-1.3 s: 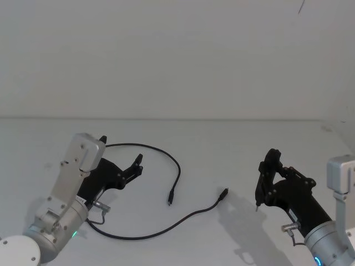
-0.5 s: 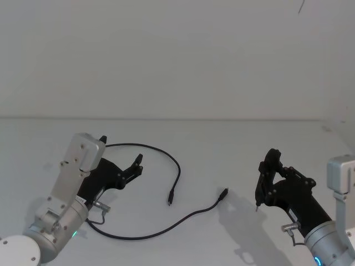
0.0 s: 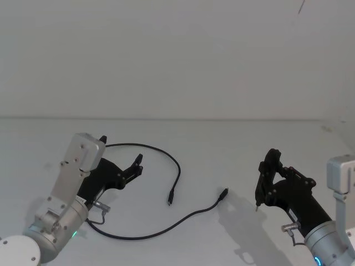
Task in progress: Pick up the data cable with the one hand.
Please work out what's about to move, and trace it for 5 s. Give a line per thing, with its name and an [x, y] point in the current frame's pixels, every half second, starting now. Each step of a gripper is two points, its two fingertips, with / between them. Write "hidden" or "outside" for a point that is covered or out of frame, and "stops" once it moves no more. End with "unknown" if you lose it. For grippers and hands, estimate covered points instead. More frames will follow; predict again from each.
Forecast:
black data cable: [145, 191] [145, 191] [145, 191] [145, 191] [145, 191] [145, 191] [145, 191] [144, 190] [143, 189] [141, 188] [139, 185]
black test pen: [264, 181] [264, 181] [264, 180] [264, 179] [264, 179] [264, 179] [264, 181] [264, 181] [263, 176] [261, 169] [255, 157]
left gripper: [104, 137]/[141, 155] [120, 145]/[153, 166] [136, 154]/[166, 176] [151, 162]/[178, 187] [162, 173]/[186, 198] [172, 183]/[195, 208] [178, 194]/[199, 217] [182, 201]/[195, 214] [183, 203]/[191, 211] [184, 204]/[187, 209] [180, 200]/[183, 204]
right gripper: [270, 153]/[276, 151] [270, 152]/[276, 151] [270, 152]/[276, 150] [270, 151]/[276, 150] [270, 151]/[276, 149] [270, 150]/[276, 149] [270, 152]/[276, 151] [270, 153]/[276, 151] [270, 147]/[276, 145] [269, 139]/[275, 138] [265, 126]/[271, 124]

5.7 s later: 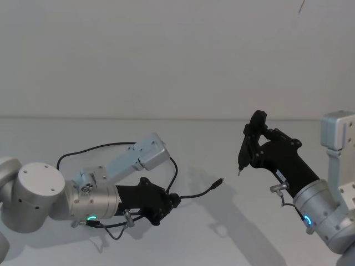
black test pen: [247, 145] [238, 145] [234, 146] [231, 146] [230, 147] [229, 148] stops
right gripper: [256, 114]/[262, 112] [245, 115]/[251, 114] [239, 117]/[245, 115] [235, 117]/[241, 116] [234, 118]/[240, 117] [233, 120]/[239, 118] stops

